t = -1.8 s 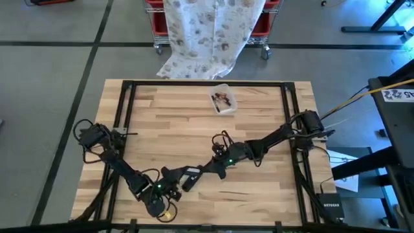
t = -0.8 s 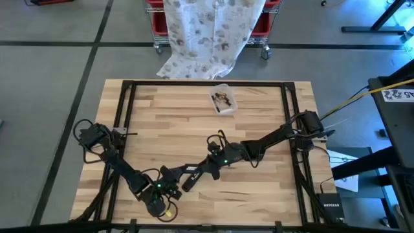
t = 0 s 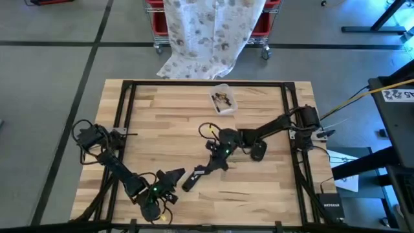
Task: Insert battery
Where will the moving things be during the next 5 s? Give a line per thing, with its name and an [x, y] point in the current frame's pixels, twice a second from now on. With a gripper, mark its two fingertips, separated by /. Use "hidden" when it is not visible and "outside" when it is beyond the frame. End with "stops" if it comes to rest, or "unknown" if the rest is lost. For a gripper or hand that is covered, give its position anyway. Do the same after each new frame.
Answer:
left gripper: [184, 168]/[185, 172] [191, 170]/[195, 174] [194, 170]/[198, 174] [195, 171]/[199, 174] [199, 167]/[202, 170] [199, 167]/[202, 170] [197, 166]/[201, 170] [195, 168]/[199, 172] [188, 177]/[187, 186] [188, 179]/[186, 187] [187, 182]/[186, 191]
right gripper: [199, 168]/[202, 173] [202, 166]/[206, 171] [202, 165]/[205, 169] [202, 164]/[206, 168] [202, 164]/[206, 167] [201, 161]/[206, 164] [201, 159]/[206, 162] [206, 161]/[210, 164] [202, 164]/[207, 169] [197, 169]/[204, 173] [195, 172]/[202, 176]

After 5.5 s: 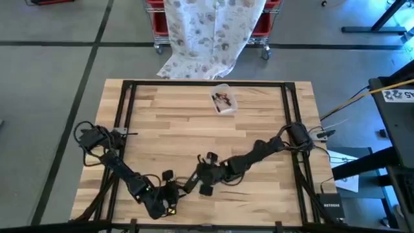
black remote control: [193, 179] [200, 171] [201, 170] [197, 161] [195, 149] [195, 143] stops
black computer mouse: [259, 150] [259, 150] [259, 150] [259, 150] [259, 150] [259, 150] [259, 150] [259, 150] [226, 140] [213, 136] [209, 131]
left gripper: [185, 185]/[186, 195] [182, 167]/[183, 174] [178, 164]/[180, 170] [179, 170]/[180, 176] [181, 170]/[182, 176] [181, 170]/[182, 176] [181, 171]/[182, 177] [181, 170]/[183, 176] [188, 171]/[189, 178] stops
right gripper: [193, 175]/[201, 179] [205, 167]/[208, 174] [207, 165]/[208, 172] [203, 156]/[204, 164] [201, 145]/[202, 153] [215, 142]/[217, 153] [250, 147]/[261, 149] [254, 147]/[265, 152] [236, 156]/[241, 150] [221, 148]/[227, 138] [213, 139]/[221, 128]

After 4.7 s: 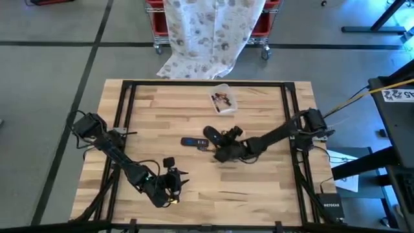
black computer mouse: [213, 136] [207, 129] [206, 125] [205, 125] [203, 131] [215, 153] [216, 179] [217, 180] [216, 180] [216, 171] [215, 161]
left gripper: [189, 173]/[190, 179] [189, 173]/[190, 180] [188, 174]/[189, 181] [184, 179]/[184, 185] [180, 183]/[179, 189] [180, 184]/[179, 191] [190, 180]/[191, 187] [208, 175]/[207, 184] [211, 173]/[210, 181] [210, 167]/[210, 173] [207, 157]/[207, 163]
right gripper: [217, 142]/[224, 132] [211, 137]/[220, 125] [211, 141]/[219, 129] [201, 129]/[211, 125] [200, 128]/[207, 136] [213, 148]/[215, 157] [211, 175]/[220, 182] [212, 176]/[221, 183] [212, 176]/[221, 183] [218, 161]/[225, 170] [228, 146]/[230, 160]

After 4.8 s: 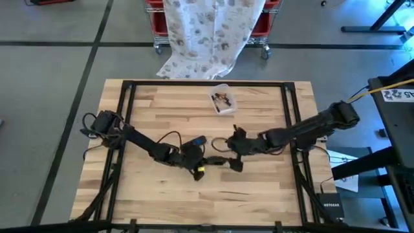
black and copper battery: [227, 102] [227, 102] [227, 102] hidden hidden hidden hidden hidden [211, 161] hidden hidden
left gripper: [210, 158]/[209, 163] [202, 155]/[202, 162] [190, 148]/[190, 155] [187, 148]/[187, 154] [186, 148]/[186, 154] [189, 142]/[188, 150] [189, 142]/[188, 150] [189, 143]/[188, 150] [188, 150]/[188, 157] [188, 155]/[188, 162] [187, 158]/[187, 164]
right gripper: [226, 142]/[231, 154] [232, 154]/[228, 173] [232, 147]/[227, 166] [223, 115]/[228, 121] [223, 102]/[229, 104] [224, 102]/[228, 103] [226, 104]/[230, 105] [227, 114]/[230, 115] [212, 151]/[216, 154] [209, 161]/[213, 163] [210, 161]/[213, 163]

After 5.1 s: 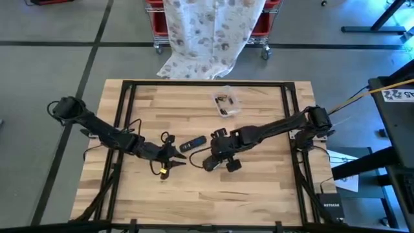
left gripper: [187, 158]/[187, 164] [182, 170]/[182, 175] [188, 174]/[188, 179] [191, 171]/[190, 176] [192, 167]/[192, 172] [194, 165]/[193, 170] [196, 166]/[195, 171] stops

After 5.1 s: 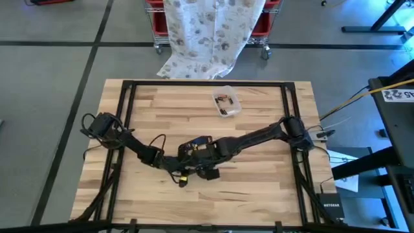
right gripper: [204, 159]/[206, 162] [208, 160]/[210, 163] [211, 162]/[212, 165] [212, 164]/[214, 167] [211, 163]/[213, 166] [211, 161]/[213, 164] stops

